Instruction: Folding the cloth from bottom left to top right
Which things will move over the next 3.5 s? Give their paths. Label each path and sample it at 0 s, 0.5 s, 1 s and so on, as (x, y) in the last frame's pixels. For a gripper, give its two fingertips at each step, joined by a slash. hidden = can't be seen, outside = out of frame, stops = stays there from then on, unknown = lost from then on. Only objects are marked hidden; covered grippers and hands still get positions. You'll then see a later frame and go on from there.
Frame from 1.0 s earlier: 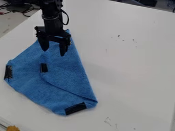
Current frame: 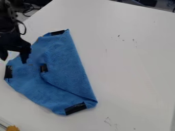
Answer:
blue cloth with black tape: (53, 74) (53, 74) (53, 74) (53, 74) (54, 74) (61, 75) stops
black robot gripper: (4, 60)/(24, 63) (0, 75)/(9, 77) (1, 75)/(8, 79) (6, 74)/(8, 76) (17, 63)/(19, 65) (45, 57)/(47, 58) (58, 60)/(61, 62) (52, 58)/(65, 65)

